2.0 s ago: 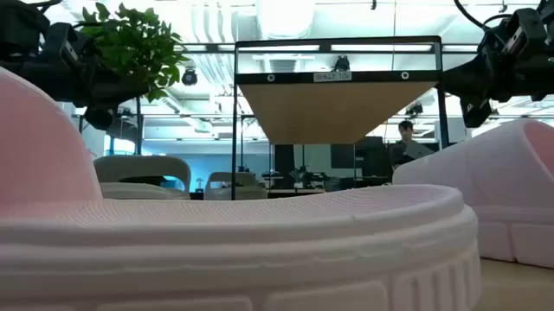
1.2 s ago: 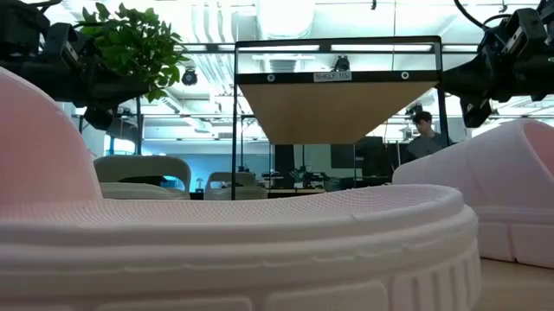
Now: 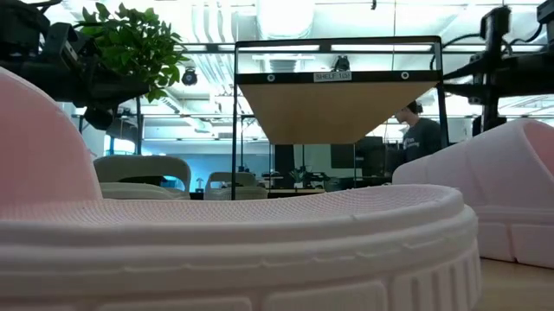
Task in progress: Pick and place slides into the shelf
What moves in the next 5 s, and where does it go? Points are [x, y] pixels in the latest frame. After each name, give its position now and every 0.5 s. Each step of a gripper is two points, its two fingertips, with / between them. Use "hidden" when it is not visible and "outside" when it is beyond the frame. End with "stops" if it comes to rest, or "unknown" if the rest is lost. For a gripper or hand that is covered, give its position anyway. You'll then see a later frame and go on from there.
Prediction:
robot's left gripper: [147, 97]/[147, 97] [147, 97]/[147, 97] [149, 68]/[149, 68] [140, 27]/[140, 27] [135, 21]/[135, 21] [126, 12]/[126, 12] [125, 11]/[125, 11] [126, 12]/[126, 12] [128, 14]/[128, 14] [132, 20]/[132, 20] [134, 22]/[134, 22]
robot's right gripper: [425, 87]/[425, 87] outside outside outside outside outside outside outside outside outside outside

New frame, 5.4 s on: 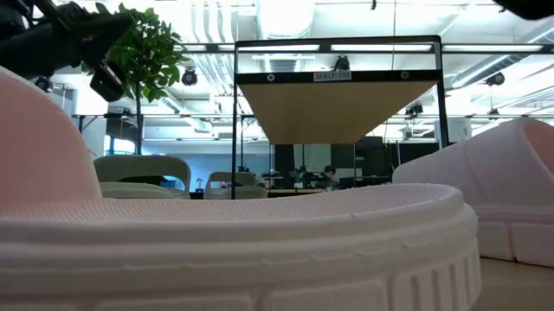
pink slide sandal: [495, 197] [494, 197] [482, 197] [470, 175] [455, 144] [427, 98] [400, 51] [375, 15] hidden hidden hidden
robot's left gripper: [138, 30]/[138, 30] [140, 32]/[140, 32] [140, 33]/[140, 33] [140, 33]/[140, 33] [140, 32]/[140, 32] [140, 33]/[140, 33] [140, 32]/[140, 32] [140, 31]/[140, 31] [141, 31]/[141, 31] [147, 34]/[147, 34] [148, 37]/[148, 37]
robot's right gripper: outside outside/[538, 154] [500, 152]/[460, 131] [471, 156]/[470, 155] [480, 49]/[480, 49] outside outside outside [309, 40]/[309, 40] [312, 93]/[312, 92] [334, 97]/[327, 92]

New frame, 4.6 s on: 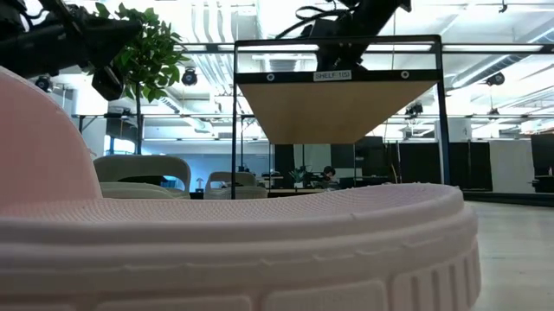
robot's left gripper: [147, 35]/[147, 35] [148, 38]/[148, 38] [148, 39]/[148, 39] [153, 49]/[153, 49] [176, 34]/[176, 34] [225, 56]/[225, 56] [255, 76]/[255, 76] [252, 90]/[252, 90] [244, 102]/[244, 102] [245, 101]/[245, 101] [245, 96]/[245, 96]
robot's right gripper: [313, 95]/[312, 94] [336, 93]/[328, 87] [400, 72]/[406, 73] [422, 85]/[422, 85] [399, 93]/[399, 93] [382, 98]/[382, 98] [347, 117]/[347, 117] [308, 130]/[308, 130] [295, 129]/[295, 129] [280, 118]/[280, 118] [348, 91]/[348, 91]

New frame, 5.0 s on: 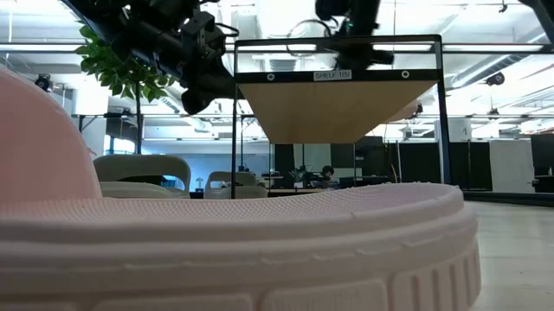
pink slide sandal: [355, 104] [355, 104] [355, 104] hidden [315, 105] stops
pink slide sandal: [203, 229] [203, 229] [203, 229] [203, 229] [203, 229] [203, 229] [203, 229] [203, 229] [203, 229] [203, 229] [247, 215]
robot's left gripper: [245, 96]/[245, 96] [245, 95]/[245, 95] [244, 95]/[244, 95] [243, 96]/[243, 96] [231, 109]/[231, 109] [202, 31]/[202, 31] outside outside outside outside outside
robot's right gripper: [348, 91]/[348, 91] [431, 103]/[431, 103] [435, 122]/[435, 122] [396, 109]/[396, 109] [397, 108]/[397, 108] [435, 47]/[435, 47] outside outside outside outside outside

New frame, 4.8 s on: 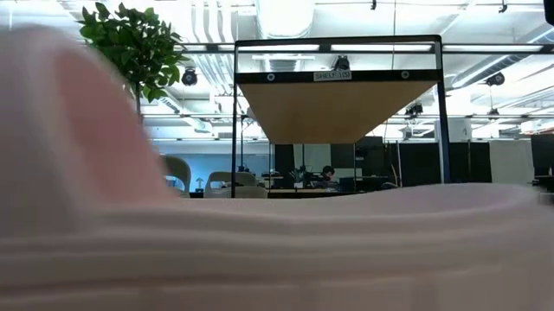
pink slide sandal: [227, 219] [277, 207] [309, 209] [342, 210] [333, 218] [336, 154] [377, 140] [419, 216] [412, 215] [402, 210] hidden
robot's left gripper: outside outside [56, 194]/[56, 194] [113, 144]/[113, 144] [48, 140]/[48, 140] outside outside outside stops
robot's right gripper: outside [539, 15]/[542, 18] outside/[515, 70] [332, 47]/[446, 169] [286, 59]/[335, 113] [342, 84]/[342, 85] outside outside [414, 71]/[499, 134] [440, 103]/[492, 141] outside

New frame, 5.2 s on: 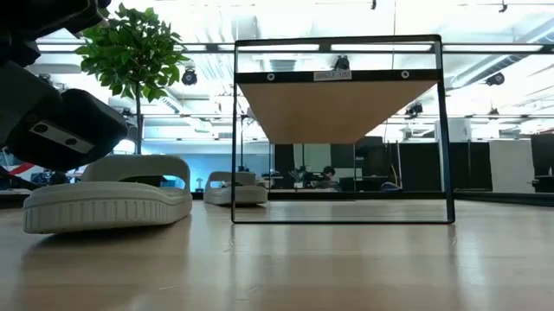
pink slide sandal: hidden hidden hidden [339, 69] [327, 83] [319, 92] stops
robot's left gripper: outside outside [169, 18]/[169, 18] [189, 48]/[189, 48] [195, 68]/[195, 68] [197, 63]/[197, 63] [201, 62]/[201, 62] [202, 67]/[202, 67] [214, 76]/[214, 76] [220, 84]/[220, 84] [222, 89]/[222, 89]
robot's right gripper: outside outside [301, 13]/[301, 13] [296, 54]/[296, 54] [300, 76]/[300, 76] [299, 77]/[304, 81] [326, 54]/[344, 68] [374, 38]/[382, 44] [358, 72]/[358, 72] [350, 88]/[350, 88] [345, 68]/[345, 68]

